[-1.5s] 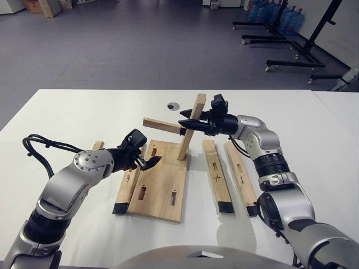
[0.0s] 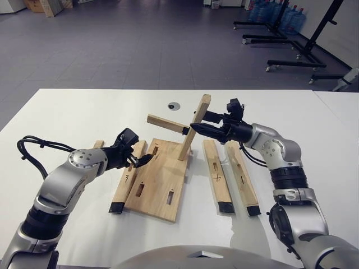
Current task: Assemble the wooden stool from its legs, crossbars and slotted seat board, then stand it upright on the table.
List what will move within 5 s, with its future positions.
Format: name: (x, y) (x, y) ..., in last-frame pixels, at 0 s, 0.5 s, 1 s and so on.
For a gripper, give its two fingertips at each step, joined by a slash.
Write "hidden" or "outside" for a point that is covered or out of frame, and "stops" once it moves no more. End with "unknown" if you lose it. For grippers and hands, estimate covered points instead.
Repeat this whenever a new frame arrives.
wooden leg marked 1: (242, 177) (242, 177) (242, 177) (242, 177) (242, 178) (247, 175) (248, 122) (227, 28) (182, 46) (173, 85) (171, 97)
left gripper: (154, 155)/(136, 144) (121, 127)/(102, 118) (87, 98)/(67, 91) (78, 109)/(56, 107) (69, 120)/(46, 122) (69, 116)/(45, 118) (86, 81)/(66, 84) (129, 16)/(118, 17) (161, 8)/(153, 8) (159, 48)/(151, 48) (174, 75)/(166, 78)
right gripper: (190, 124)/(194, 112) (229, 99)/(235, 91) (268, 74)/(276, 69) (252, 127)/(265, 123) (236, 180)/(254, 176) (242, 181)/(255, 179) (243, 131)/(252, 128) (222, 42)/(228, 39) (185, 65)/(191, 61) (180, 114)/(187, 106) (177, 127)/(183, 118)

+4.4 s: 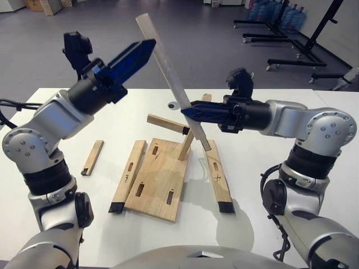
wooden leg marked 1: (173, 82) (173, 94) (166, 109) (162, 112) (163, 114) (163, 118) (156, 116) (128, 99) (106, 86) (110, 87) (114, 92)
left gripper: (156, 40)/(148, 40) (173, 77)/(164, 77) (174, 68)/(171, 79) (173, 76)/(173, 88) (174, 80)/(174, 88) (173, 83)/(173, 89) (165, 82)/(164, 88) (138, 71)/(135, 77) (116, 61)/(114, 67) (120, 62)/(118, 69) (124, 67)/(122, 73)
right gripper: (181, 112)/(188, 104) (178, 124)/(185, 115) (172, 137)/(179, 128) (169, 141)/(176, 131) (169, 142)/(176, 131) (171, 145)/(175, 132) (186, 152)/(187, 133) (197, 176)/(197, 148) (183, 201)/(185, 167) (164, 207)/(168, 174) (157, 217)/(156, 179)

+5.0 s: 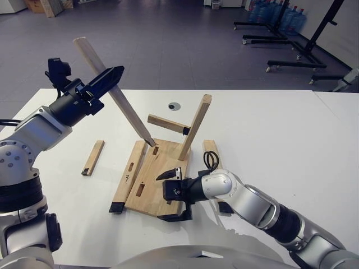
slotted wooden seat board: (159, 178) (162, 177) (162, 177) (165, 173) (176, 172) (176, 168) (176, 167) (185, 167) (197, 167) (204, 168) (204, 168)
wooden leg marked 2: (195, 127) (195, 124) (195, 124) (194, 121) (200, 118) (200, 114) (201, 114) (205, 113) (210, 111) (213, 110) (213, 110)
short wooden crossbar: (168, 124) (168, 123) (168, 123) (169, 120) (174, 120) (174, 116) (175, 115) (181, 116) (187, 117) (191, 117) (191, 117)
wooden leg marked 1: (114, 92) (116, 94) (117, 96) (121, 97) (120, 97) (118, 97) (117, 96) (122, 96) (128, 97) (132, 98) (131, 100)
wooden leg marked 4: (218, 176) (218, 176) (218, 176) (218, 176) (218, 176) (221, 176) (222, 175) (227, 174) (233, 171) (237, 170) (237, 170)
left gripper: (124, 67)/(122, 73) (126, 69)/(124, 75) (127, 71)/(125, 77) (130, 72)/(127, 77) (128, 72)/(126, 77) (127, 72)/(124, 78) (126, 71)/(124, 78) (132, 74)/(128, 78) (140, 77)/(134, 79) (144, 80)/(137, 80) (143, 82)/(135, 82)
right gripper: (157, 217)/(156, 179) (177, 221)/(172, 185) (167, 222)/(165, 183) (172, 216)/(167, 181) (200, 213)/(190, 179) (194, 185)/(192, 152) (176, 197)/(174, 163) (184, 199)/(179, 165) (198, 195)/(190, 162) (206, 192)/(197, 159) (204, 190)/(198, 158)

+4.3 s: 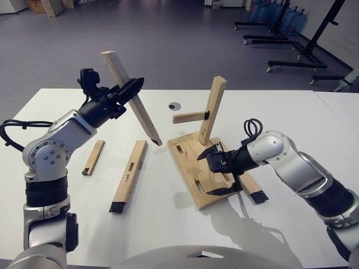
wooden leg marked 1: (132, 98) (131, 100) (130, 102) (130, 104) (143, 107) (154, 111) (158, 114) (162, 118) stops
left gripper: (144, 78)/(137, 79) (143, 81)/(136, 81) (142, 84)/(134, 84) (141, 87)/(133, 86) (152, 91)/(145, 90) (161, 95)/(156, 93) (166, 99)/(161, 97) (171, 103)/(166, 100) stops
right gripper: (206, 193)/(197, 160) (204, 191)/(198, 158) (202, 189)/(198, 157) (200, 187)/(199, 155) (199, 187)/(198, 155) (198, 186)/(197, 154) (196, 187)/(195, 155) (194, 188)/(194, 156) stops

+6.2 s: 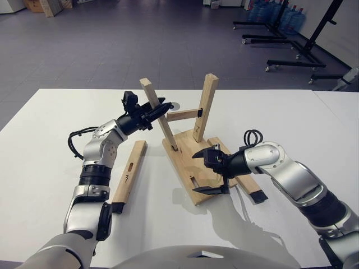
left gripper: (172, 103)/(165, 98) (172, 104)/(166, 100) (171, 102)/(165, 98) (171, 102)/(166, 98) (172, 104)/(167, 100) (173, 105)/(167, 100) (171, 104)/(165, 100) (170, 105)/(165, 100) (171, 107)/(166, 102) (171, 108)/(167, 103) (173, 111)/(169, 104)
right gripper: (192, 189)/(192, 157) (192, 189)/(192, 157) (192, 189)/(192, 157) (192, 190)/(191, 158) (192, 190)/(192, 158) (191, 190)/(191, 158) (191, 190)/(190, 158) (191, 191)/(190, 158) (190, 191)/(190, 158) (190, 191)/(190, 159) (189, 169)/(191, 140)

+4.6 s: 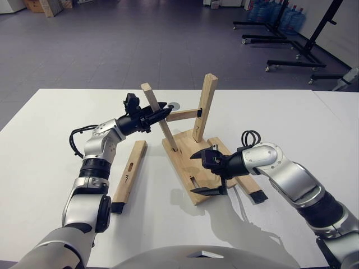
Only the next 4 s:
left gripper: (172, 109)/(167, 103) (173, 111)/(169, 104) (174, 113)/(171, 105) (175, 114)/(172, 106) stops
right gripper: (190, 191)/(190, 159) (189, 164)/(191, 135) (187, 137)/(193, 111) (187, 111)/(193, 95) (186, 98)/(188, 93) (180, 100)/(181, 98) (172, 105)/(173, 103) (172, 107)/(173, 105) (177, 110)/(178, 108)

